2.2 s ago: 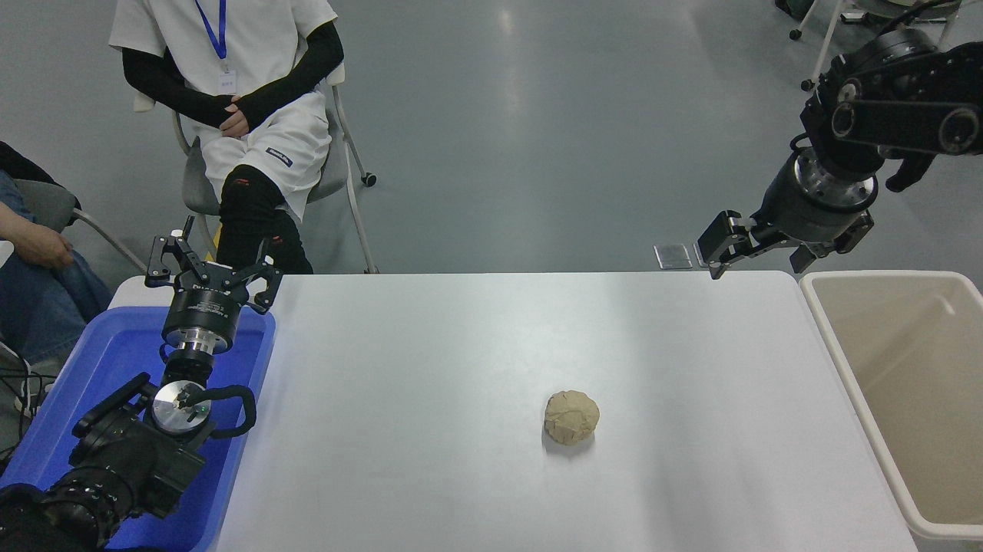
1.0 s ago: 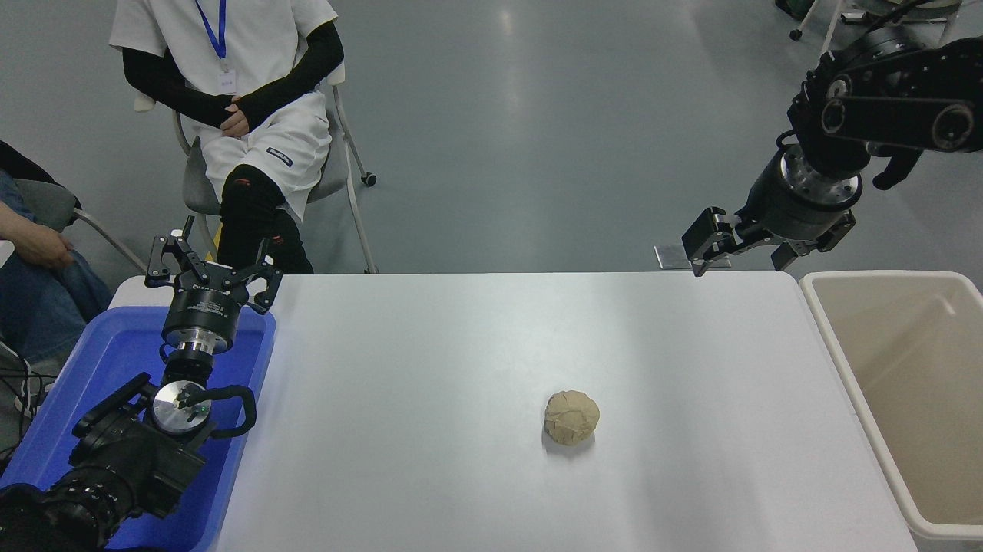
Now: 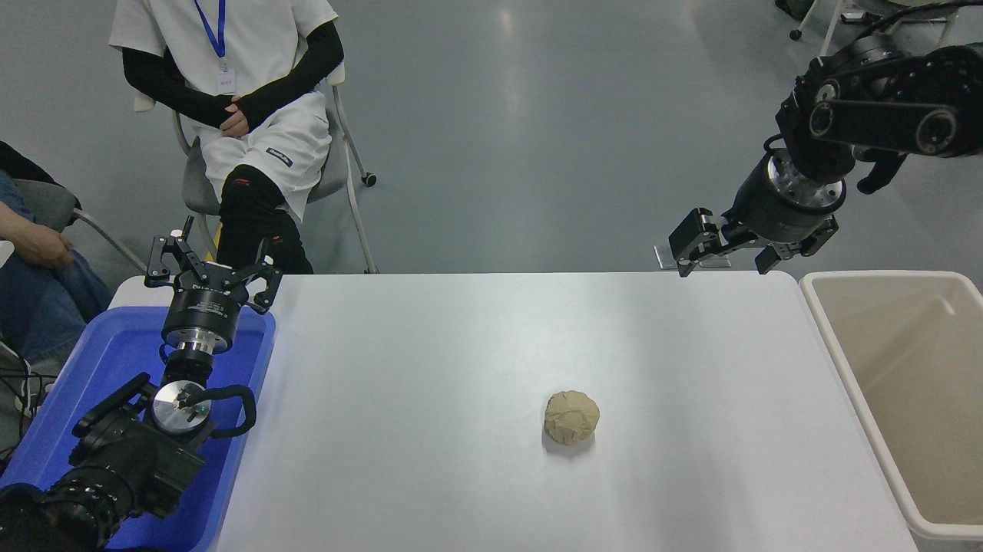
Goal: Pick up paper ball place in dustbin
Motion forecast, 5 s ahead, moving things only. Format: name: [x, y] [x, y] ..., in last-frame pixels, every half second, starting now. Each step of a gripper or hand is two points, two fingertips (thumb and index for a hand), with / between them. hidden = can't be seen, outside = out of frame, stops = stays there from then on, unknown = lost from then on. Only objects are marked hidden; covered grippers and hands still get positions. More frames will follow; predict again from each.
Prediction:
robot's right gripper: [686, 266]/[759, 265] [623, 298]/[688, 300] [590, 329]/[651, 314] [557, 371]/[615, 353] [558, 387]/[614, 371] [548, 383]/[603, 370] [549, 384]/[603, 375] [549, 392]/[603, 385] [547, 399]/[601, 392] [542, 404]/[596, 398] [540, 414]/[585, 408]

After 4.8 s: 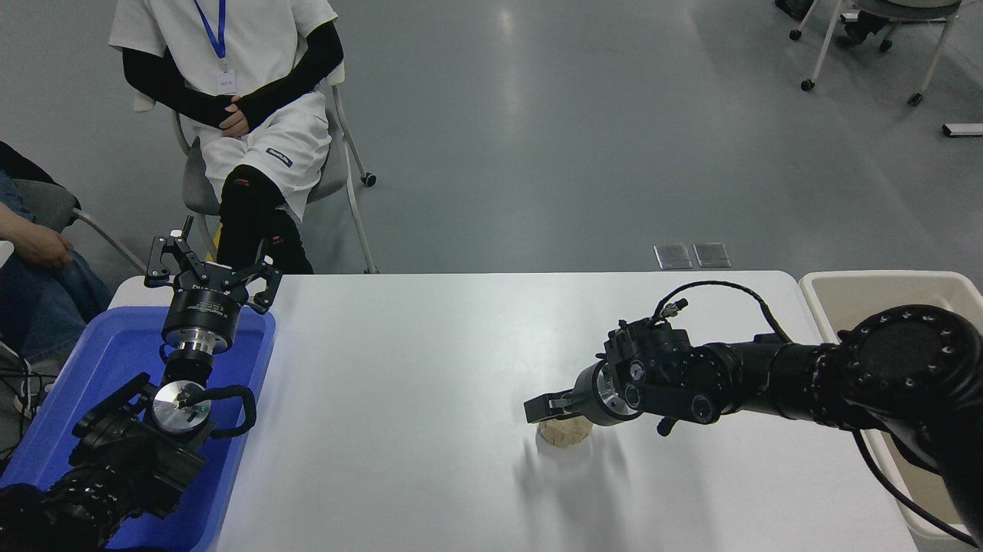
crumpled brown paper ball: [565, 422] [561, 420] [561, 428] [569, 407] [608, 353] [661, 255] [703, 194] [792, 178] [932, 190] hidden hidden
left hand of person in white shorts: [235, 101]/[243, 120] [235, 101]/[243, 120] [235, 101]/[243, 120] [235, 101]/[243, 120] [235, 101]/[243, 120] [235, 101]/[243, 120] [235, 101]/[243, 120] [232, 102]/[242, 120] [217, 120]/[231, 135] [212, 178]/[211, 193] [240, 189]/[240, 212]
right hand of person in white shorts: [226, 107]/[220, 127] [226, 107]/[220, 127] [226, 107]/[220, 127] [226, 107]/[220, 127] [226, 107]/[220, 127] [226, 107]/[220, 127] [226, 107]/[220, 127] [231, 108]/[224, 127] [255, 114]/[250, 129] [293, 139]/[297, 153] [342, 149]/[351, 163]
left hand of person in jeans: [69, 245]/[71, 261] [69, 245]/[71, 261] [69, 245]/[71, 261] [69, 245]/[71, 261] [69, 245]/[71, 261] [69, 245]/[71, 261] [69, 223]/[72, 237] [57, 161]/[64, 176] outside [12, 173]/[18, 182] [29, 161]/[38, 173]
robot's right gripper: [536, 414]/[591, 407] [560, 417]/[565, 416] [561, 423]/[561, 423] [548, 420]/[548, 420] [603, 352]/[603, 352] [658, 236]/[658, 236] [701, 174]/[701, 174] [802, 157]/[802, 157] [974, 187]/[974, 187] outside outside

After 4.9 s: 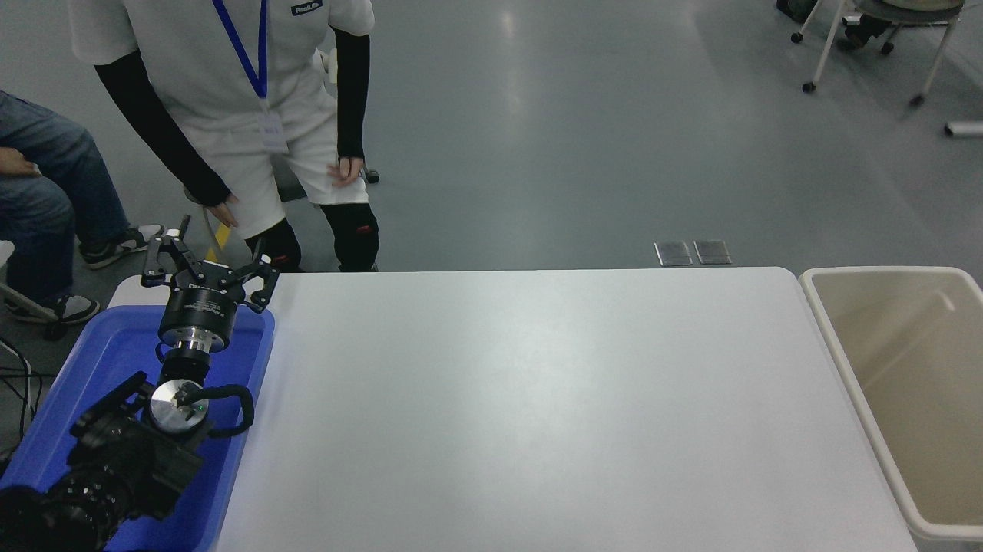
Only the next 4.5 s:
left hand of person in white shorts: [235, 201]/[235, 225] [266, 143]/[264, 157] [403, 115]/[400, 140] [439, 129]/[433, 149] outside outside outside [710, 144]/[703, 152] outside outside
right hand of person in white shorts: [332, 169]/[341, 182] [387, 70]/[393, 85] [468, 60]/[470, 72] outside outside outside [659, 73]/[661, 85] [887, 124]/[894, 133] outside outside
left hand of person in jeans: [29, 161]/[38, 173] outside outside outside [77, 141]/[83, 158] [157, 148]/[158, 164] [254, 183]/[251, 199] [434, 225]/[428, 239] [672, 171]/[659, 193] [849, 337]/[861, 359]
right hand of person in jeans: outside [15, 28]/[34, 36] [110, 45]/[125, 57] [140, 72]/[152, 83] [272, 69]/[283, 83] [342, 41]/[349, 65] [472, 20]/[487, 25] outside [754, 90]/[759, 106] outside
robot's right gripper: outside outside outside outside outside outside [962, 299]/[957, 361] [899, 230]/[866, 286] [832, 214]/[779, 257] [785, 214]/[729, 250]

